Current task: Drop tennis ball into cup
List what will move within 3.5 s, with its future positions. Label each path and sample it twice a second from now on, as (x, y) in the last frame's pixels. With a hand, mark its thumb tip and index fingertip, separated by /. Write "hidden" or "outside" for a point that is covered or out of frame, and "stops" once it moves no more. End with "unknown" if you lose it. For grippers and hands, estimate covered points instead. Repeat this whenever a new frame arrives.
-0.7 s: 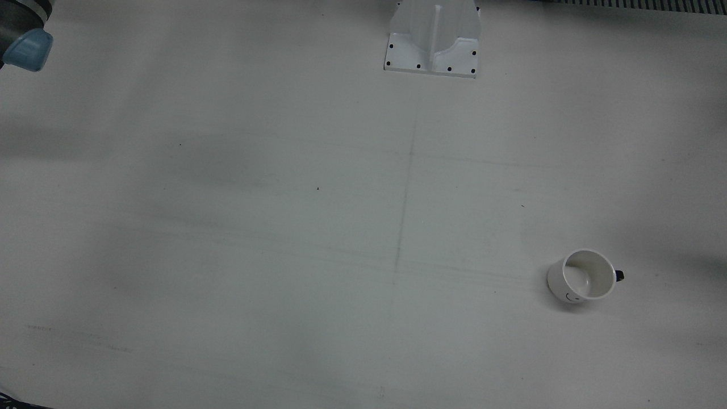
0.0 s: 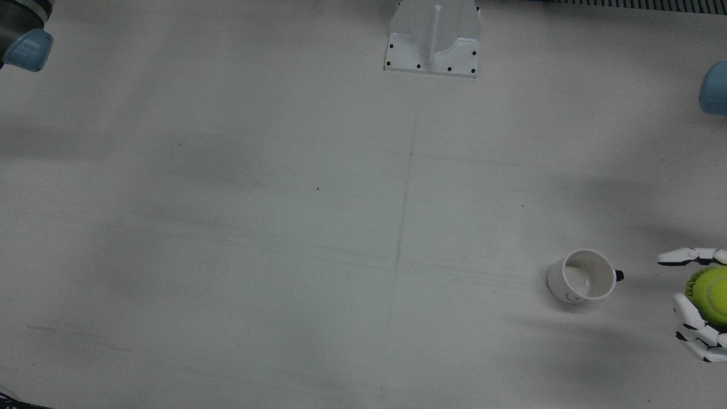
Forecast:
yellow tennis ball: (714, 297) (700, 279) (686, 261) (674, 245) (675, 245) (655, 252) (623, 265) (590, 277)
white robot hand: (658, 260)/(675, 297) (650, 251)/(657, 282) (643, 242)/(640, 268) (636, 232)/(625, 260) (633, 205)/(639, 321) (643, 204)/(662, 355) (660, 218)/(689, 372) (677, 232)/(717, 390)

